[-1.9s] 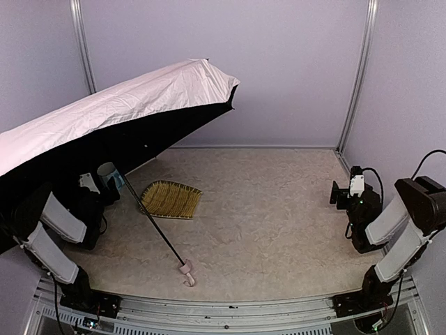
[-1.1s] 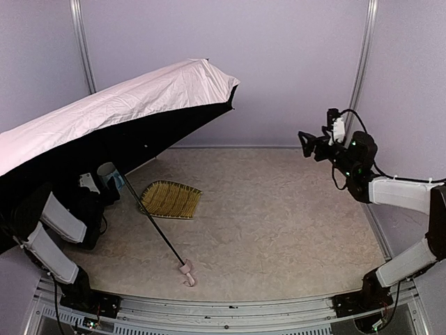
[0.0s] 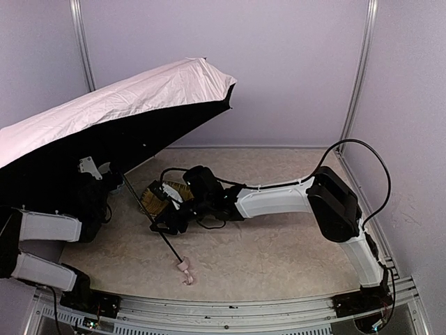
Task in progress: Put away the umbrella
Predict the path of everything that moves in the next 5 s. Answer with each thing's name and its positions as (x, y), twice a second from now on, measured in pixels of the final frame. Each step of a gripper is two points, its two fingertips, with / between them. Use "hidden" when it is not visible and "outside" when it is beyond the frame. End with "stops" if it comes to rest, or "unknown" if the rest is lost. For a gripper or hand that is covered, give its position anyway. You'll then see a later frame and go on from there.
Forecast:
pink umbrella with black lining: (96, 135) (101, 129) (156, 87) (210, 45) (218, 50) (216, 63) (215, 77) (222, 87) (228, 86) (233, 85) (236, 83)
robot's left gripper: (87, 168)/(113, 160) (90, 168)/(116, 162) (96, 157)/(124, 153) (141, 115)/(165, 122) (211, 111)/(221, 115) (224, 120)/(224, 120) (229, 143)/(229, 143) (238, 161)/(239, 161) (238, 159)/(238, 159) (236, 163)/(239, 164) (231, 185)/(233, 185)
robot's right gripper: (152, 228)/(157, 221) (149, 226)/(150, 225) (160, 197)/(160, 196) (191, 134)/(193, 134) (206, 160)/(207, 159) (208, 166)/(211, 165) (247, 120)/(264, 116) (242, 94)/(249, 103) (237, 101)/(242, 108) (234, 112)/(234, 112) (235, 108)/(235, 109)

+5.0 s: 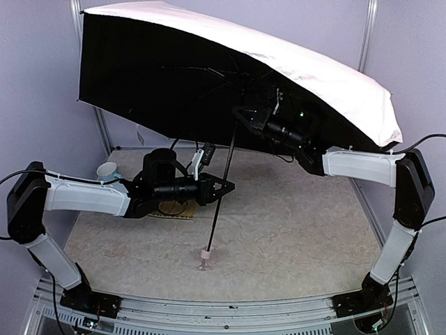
pink umbrella with black lining: (236, 82) (237, 89) (237, 89) (236, 92) (238, 95) (240, 97) (236, 99) (226, 101) (223, 113) (218, 115) (226, 117)
robot's left gripper: (231, 185)/(233, 185) (235, 187)/(236, 188) (235, 185)/(236, 186) (237, 183)/(238, 184) (236, 182)/(237, 182) (232, 172)/(233, 172) (229, 174)/(232, 175) (230, 171)/(237, 178) (232, 173)/(233, 174) stops
robot's right gripper: (235, 108)/(235, 109) (242, 92)/(243, 98) (244, 90)/(245, 96) (242, 89)/(243, 92) (240, 91)/(244, 97) (236, 102)/(244, 104) (235, 102)/(236, 103) (227, 97)/(227, 98) (225, 100)/(225, 100) (223, 87)/(234, 87) (226, 89)/(238, 89)

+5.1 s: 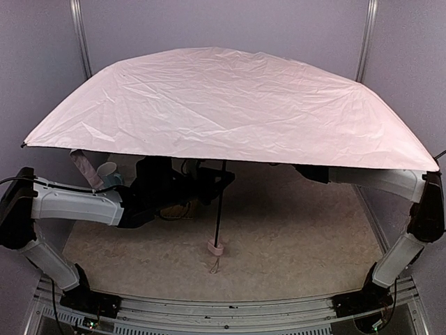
pink umbrella with black lining: (227, 117) (233, 130) (239, 144) (243, 154) (247, 164) (273, 113) (267, 170) (271, 193) (287, 171) (308, 158) (294, 181)
robot's left gripper: (232, 175)/(233, 175) (228, 170)/(229, 170) (234, 169)/(235, 170) (236, 149)/(237, 149) (234, 156)/(238, 160) (215, 185)/(223, 195) (165, 161)/(179, 165) (166, 165)/(180, 170) (190, 169)/(201, 182) (180, 184)/(185, 206) (201, 142)/(212, 166)
robot's right gripper: (228, 89)/(238, 89) (221, 91)/(226, 90) (228, 104)/(232, 103) (222, 145)/(227, 143) (240, 135)/(244, 134) (288, 45)/(292, 45) (277, 148)/(281, 146) (277, 203)/(281, 201) (282, 178)/(285, 176) (316, 105)/(320, 102) (269, 143)/(271, 138)

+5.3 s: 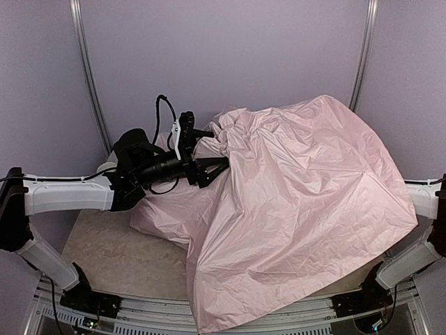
pink umbrella with black lining: (279, 199) (251, 180) (225, 170) (206, 171) (215, 178) (222, 180) (229, 183) (253, 167) (280, 137) (271, 123) (263, 125)
robot's left gripper: (221, 136)/(232, 160) (230, 142)/(235, 154) (182, 127)/(189, 136) (177, 128)/(184, 136) (228, 152)/(230, 164) (239, 147)/(240, 158) (242, 157)/(246, 172) (210, 146)/(219, 166) (197, 147)/(206, 162) (242, 182)/(251, 208) (235, 196)/(235, 196)
robot's right gripper: (242, 169)/(243, 164) (226, 188)/(228, 168) (290, 175)/(308, 157) (298, 157)/(312, 129) (220, 180)/(224, 144) (224, 176)/(229, 146) (242, 172)/(243, 167) (265, 168)/(267, 163) (299, 110)/(302, 105) (283, 103)/(287, 99) (283, 104)/(286, 99)

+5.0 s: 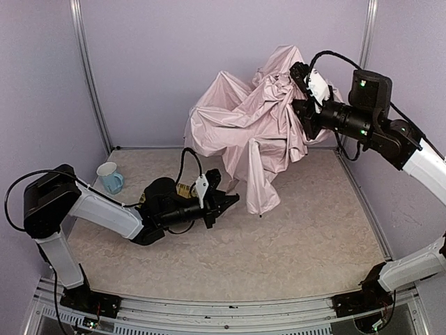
pink umbrella with black lining: (262, 124) (280, 155) (286, 193) (271, 233) (260, 250) (256, 242) (251, 234) (248, 227) (251, 226) (253, 229) (250, 232)
robot's left gripper: (237, 196)/(237, 196) (228, 163)/(228, 163) (252, 171)/(252, 172) (224, 149)/(239, 162) (189, 143)/(209, 156) (198, 167)/(211, 189) (222, 216)/(223, 243) (240, 254)/(236, 275) (239, 251)/(239, 252) (239, 217)/(240, 217) (232, 225)/(232, 226)
robot's right gripper: (282, 102)/(285, 98) (284, 149)/(285, 143) (281, 192)/(281, 186) (272, 236)/(272, 230) (253, 247)/(253, 242) (233, 221)/(236, 195) (273, 231)/(286, 215) (257, 235)/(267, 223) (248, 247)/(250, 241) (250, 262)/(250, 256) (271, 225)/(277, 211)

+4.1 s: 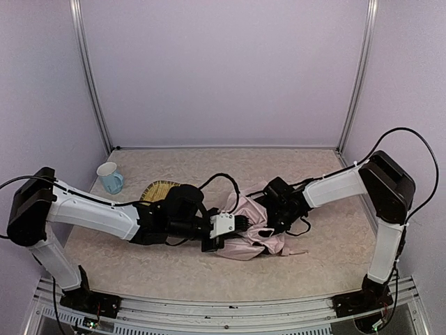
pink umbrella with black lining: (254, 227) (252, 230) (250, 233) (247, 236) (247, 236) (247, 236) (247, 237) stops
robot's left gripper: (241, 234)/(241, 234) (239, 217)/(239, 217) (232, 226)/(232, 226) (237, 225)/(236, 247) (239, 184)/(244, 207) (255, 226)/(255, 228) (244, 255)/(241, 264) (244, 231)/(236, 259) (246, 227)/(242, 252) (252, 258)/(252, 259) (247, 256)/(247, 256)
robot's right gripper: (248, 254)/(249, 248) (255, 252)/(257, 244) (273, 225)/(280, 208) (271, 230)/(282, 215) (278, 232)/(288, 214) (273, 203)/(284, 187) (251, 222)/(260, 215) (250, 203)/(259, 194) (250, 201)/(258, 192) (243, 211)/(243, 211) (242, 202)/(242, 202)

